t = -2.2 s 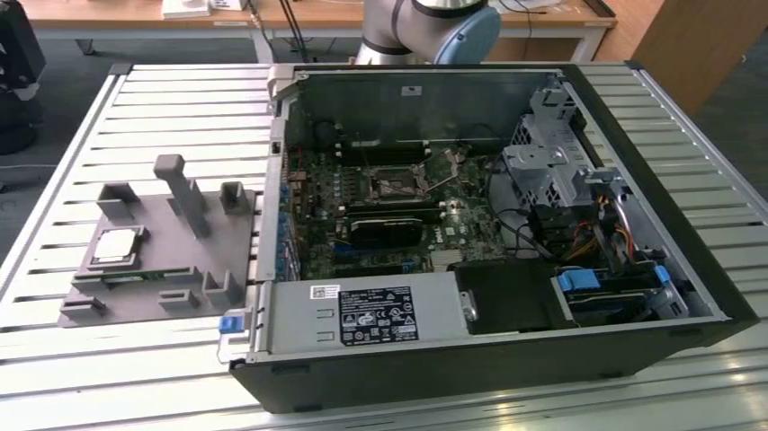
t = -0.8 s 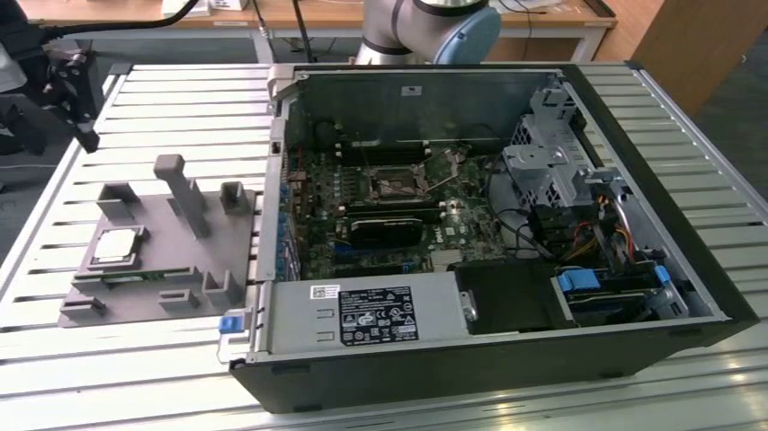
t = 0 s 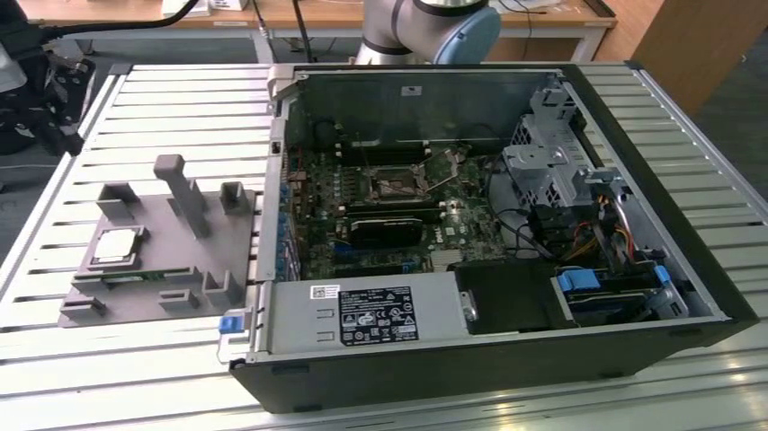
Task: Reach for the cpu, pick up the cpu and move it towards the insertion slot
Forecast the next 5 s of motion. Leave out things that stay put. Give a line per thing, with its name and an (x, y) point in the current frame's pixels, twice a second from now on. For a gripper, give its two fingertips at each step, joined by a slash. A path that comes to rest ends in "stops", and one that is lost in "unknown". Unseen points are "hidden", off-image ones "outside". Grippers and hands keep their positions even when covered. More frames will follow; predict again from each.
black two-finger gripper: (56, 152)/(76, 151) (61, 152)/(71, 151) (61, 152)/(72, 151) (52, 152)/(77, 151) (38, 153)/(83, 151) (32, 157)/(87, 155) (30, 162)/(91, 161) (31, 170)/(95, 167) (34, 177)/(99, 174) (37, 184)/(101, 180) (39, 191)/(103, 188)

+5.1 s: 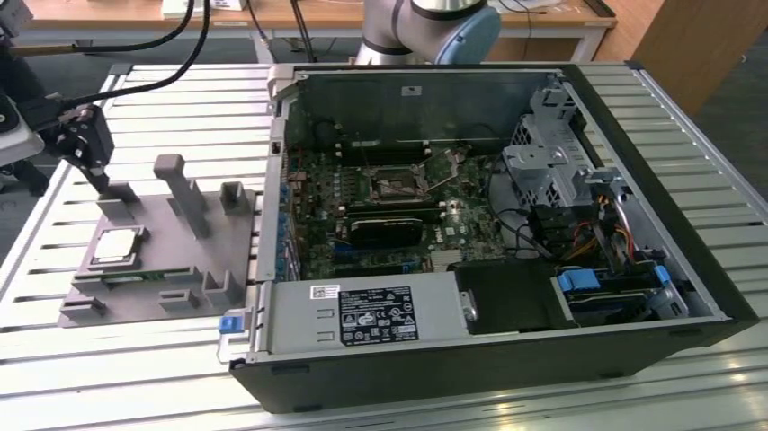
black two-finger gripper: (40, 193)/(103, 189) (41, 200)/(106, 196) (43, 205)/(109, 202) (46, 211)/(112, 207) (50, 215)/(115, 212) (54, 220)/(118, 216) (57, 224)/(120, 220) (59, 228)/(122, 224) (62, 233)/(124, 228) (66, 237)/(128, 232) (71, 241)/(132, 237)

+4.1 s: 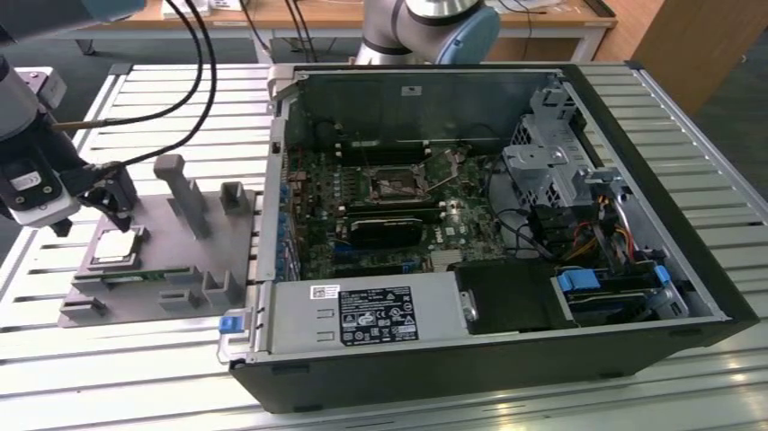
black two-finger gripper: (62, 233)/(125, 229) (67, 237)/(129, 233) (71, 241)/(133, 238) (75, 244)/(135, 241) (78, 246)/(136, 243) (81, 248)/(137, 244) (84, 250)/(138, 246) (86, 251)/(139, 247) (86, 249)/(137, 245) stops

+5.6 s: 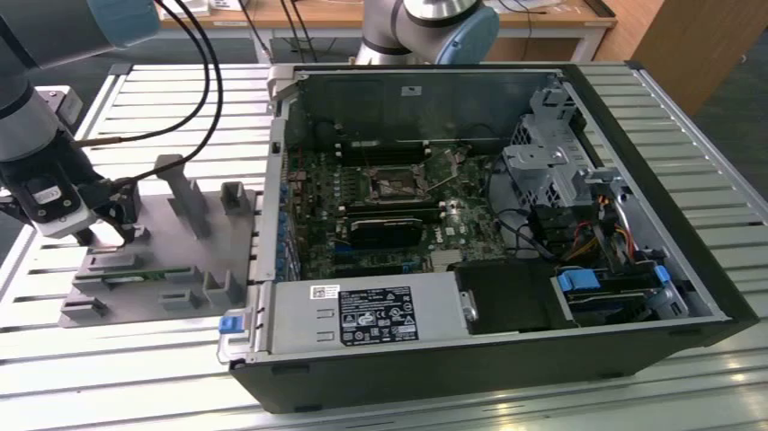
silver square CPU: (107, 235) (103, 231) (99, 227) (95, 223) (92, 220) (90, 218) (88, 216) (86, 214) (83, 211) (80, 208) (76, 204)
black two-finger gripper: (86, 242)/(130, 238) (83, 238)/(127, 235) (79, 234)/(123, 232) (75, 230)/(121, 228) (72, 227)/(118, 225) (70, 226)/(115, 223) (68, 224)/(113, 221) (65, 222)/(111, 218) (63, 220)/(109, 216) (60, 216)/(106, 213) (55, 211)/(103, 208)

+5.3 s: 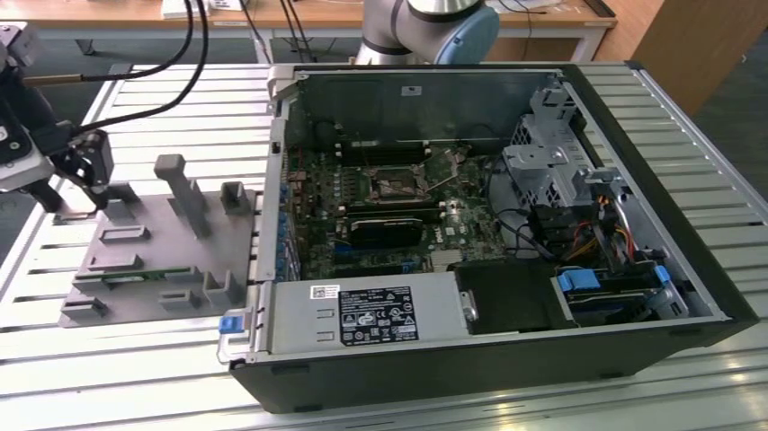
silver square CPU: (74, 201) (70, 195) (64, 188) (56, 179) (49, 170) (41, 161) (32, 150) (21, 139) (15, 128) (23, 122) (31, 116)
black two-finger gripper: (53, 208)/(101, 205) (48, 202)/(96, 199) (41, 195)/(91, 192) (32, 186)/(84, 183) (24, 177)/(77, 174) (15, 168)/(70, 165) (9, 156)/(61, 153) (4, 144)/(52, 140) (0, 133)/(46, 129) (1, 127)/(55, 123) (1, 121)/(64, 117)

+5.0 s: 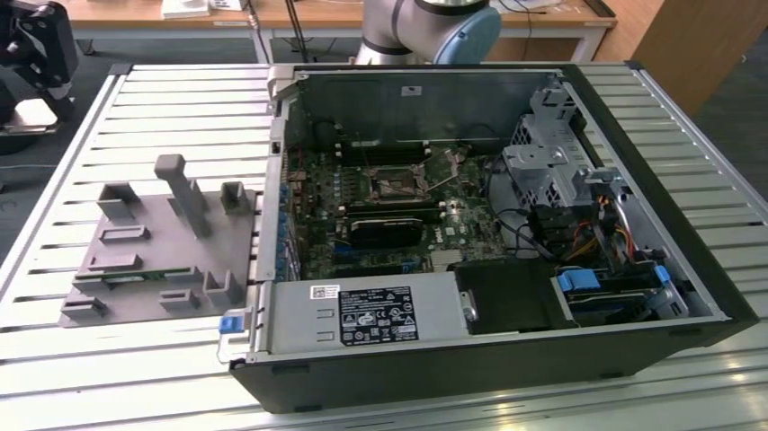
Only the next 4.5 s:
silver square CPU: (31, 116) (41, 116) (52, 115) (59, 114) (67, 114) (75, 114) (84, 114) (92, 114) (102, 113) (107, 113)
black two-finger gripper: (1, 121)/(64, 117) (11, 120)/(74, 117) (22, 120)/(85, 116) (30, 120)/(93, 116) (38, 120)/(100, 116) (47, 120)/(108, 116) (56, 119)/(116, 116) (65, 119)/(124, 116) (74, 119)/(132, 116) (79, 119)/(137, 116)

